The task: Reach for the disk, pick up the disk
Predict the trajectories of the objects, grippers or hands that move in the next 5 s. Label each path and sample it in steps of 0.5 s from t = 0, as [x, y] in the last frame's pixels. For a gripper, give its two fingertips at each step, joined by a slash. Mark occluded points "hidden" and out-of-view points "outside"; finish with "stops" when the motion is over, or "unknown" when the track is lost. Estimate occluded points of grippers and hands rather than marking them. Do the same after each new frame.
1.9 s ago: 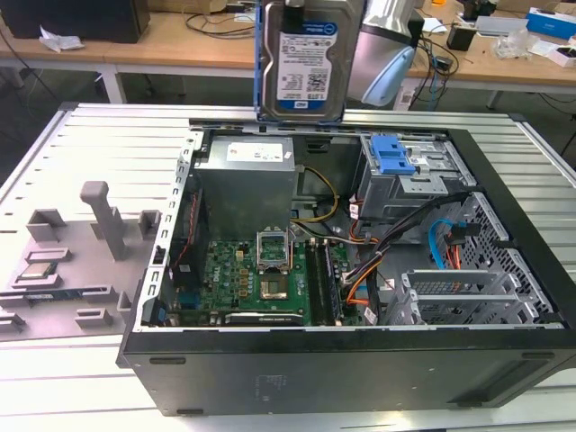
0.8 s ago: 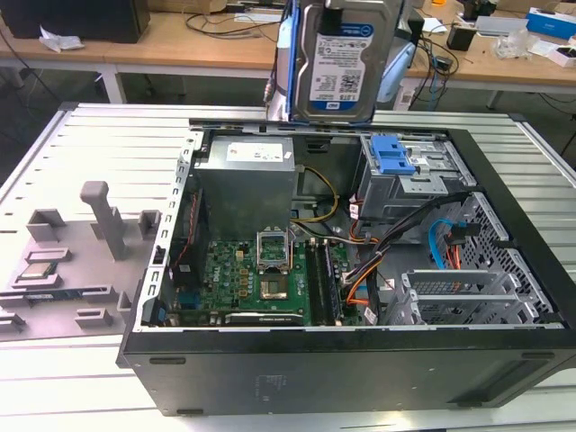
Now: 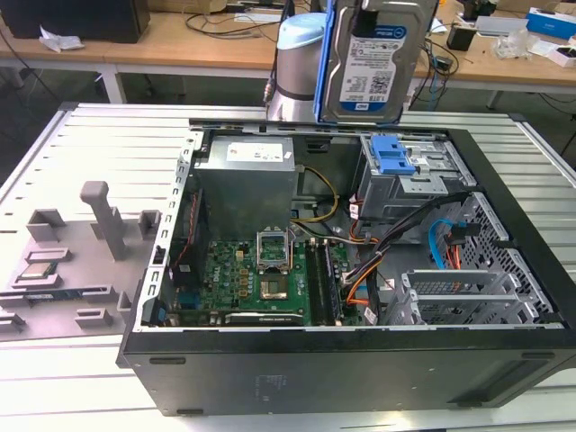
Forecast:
hard disk in blue caddy: [373, 56] [385, 56] [394, 64] [401, 74] [404, 77] [407, 82] [410, 87] [413, 93] [417, 99] [421, 106] [425, 113]
black robot gripper: [364, 32]/[361, 26] [376, 34]/[373, 27] [387, 42]/[383, 35] [394, 53]/[390, 46] [395, 56]/[392, 49] [398, 61]/[395, 54] [402, 67]/[398, 60] [406, 73]/[402, 65] [410, 79]/[406, 71] [414, 85]/[409, 77] [418, 92]/[413, 84]

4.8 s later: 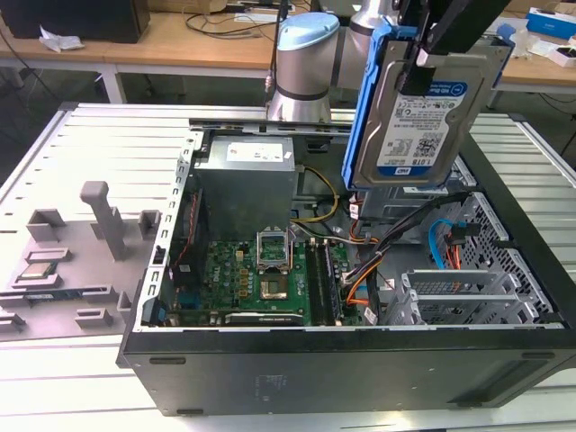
hard disk in blue caddy: [423, 110] [427, 117] [432, 125] [436, 132] [440, 140] [446, 150] [452, 160] [458, 171] [466, 184] [470, 192] [473, 194]
black robot gripper: [416, 89]/[411, 81] [421, 97]/[416, 89] [425, 106]/[421, 97] [430, 114]/[425, 105] [435, 123]/[430, 113] [441, 134]/[436, 123] [447, 146]/[443, 135] [454, 158]/[449, 146] [462, 172]/[456, 160] [466, 181]/[460, 169] [469, 184]/[464, 172]

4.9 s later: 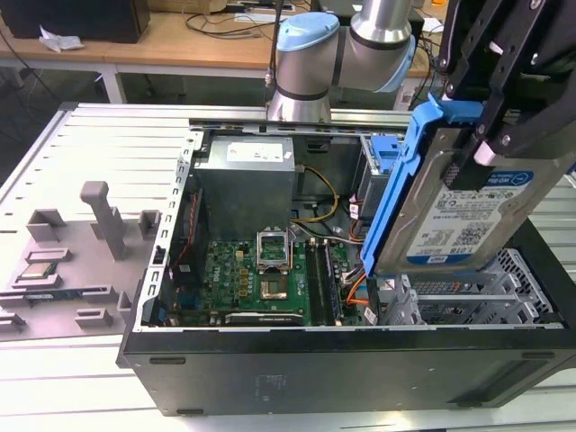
hard disk in blue caddy: [470, 193] [485, 196] [499, 198] [511, 199] [523, 201] [535, 203] [546, 206] [550, 209] [548, 215] [548, 220] [545, 222]
black robot gripper: [466, 183]/[461, 171] [481, 187]/[475, 175] [495, 191]/[489, 179] [510, 192]/[503, 181] [525, 194]/[517, 182] [540, 196]/[532, 184] [553, 200]/[545, 188] [556, 204]/[548, 192] [553, 210]/[545, 198] [552, 214]/[544, 203] [548, 217]/[540, 205]

